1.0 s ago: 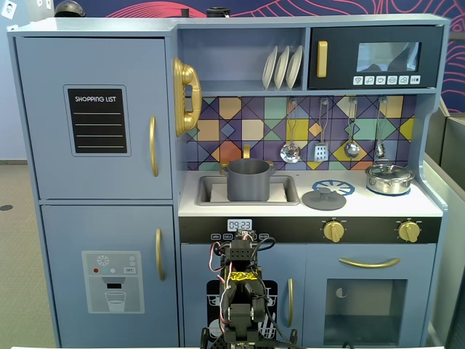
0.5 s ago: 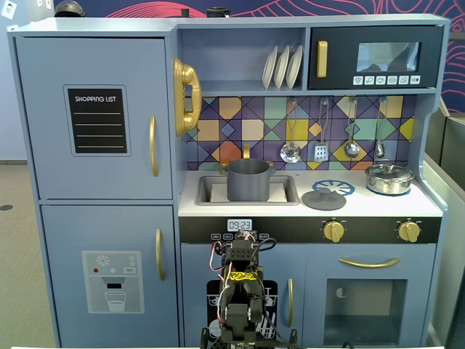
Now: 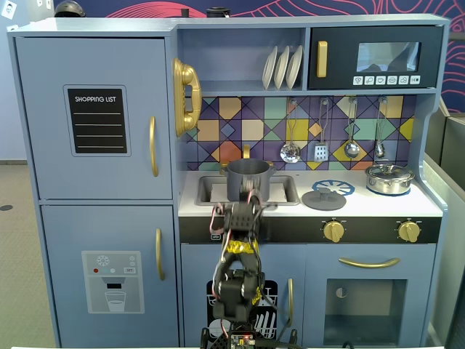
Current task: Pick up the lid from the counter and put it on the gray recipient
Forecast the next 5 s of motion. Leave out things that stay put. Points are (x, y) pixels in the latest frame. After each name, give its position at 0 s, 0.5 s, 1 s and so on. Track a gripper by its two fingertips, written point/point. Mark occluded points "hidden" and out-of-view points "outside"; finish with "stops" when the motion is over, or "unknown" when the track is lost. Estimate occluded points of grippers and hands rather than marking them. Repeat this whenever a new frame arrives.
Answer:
gray lid: (324, 199) (324, 199) (324, 199) (324, 199) (324, 199) (322, 190) (302, 173) (266, 165) (251, 163) stops
black robot gripper: (248, 222)/(254, 222) (276, 185)/(299, 184) (297, 192)/(318, 191) (311, 195)/(331, 195) (318, 195)/(334, 194) (319, 185)/(327, 184) (299, 168)/(306, 168) (262, 160)/(270, 160) (246, 158)/(253, 158) (244, 159)/(252, 158) (243, 158)/(257, 158)

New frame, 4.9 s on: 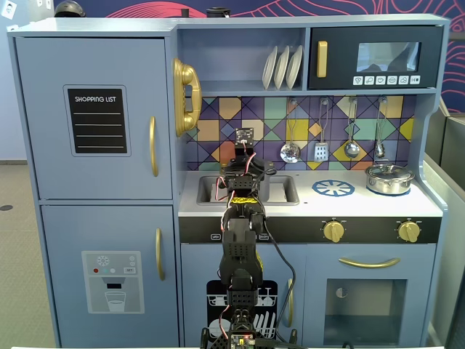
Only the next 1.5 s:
black robot gripper: (243, 159)/(255, 158) (242, 167)/(262, 167) (240, 218)/(255, 218) (243, 270)/(248, 270)

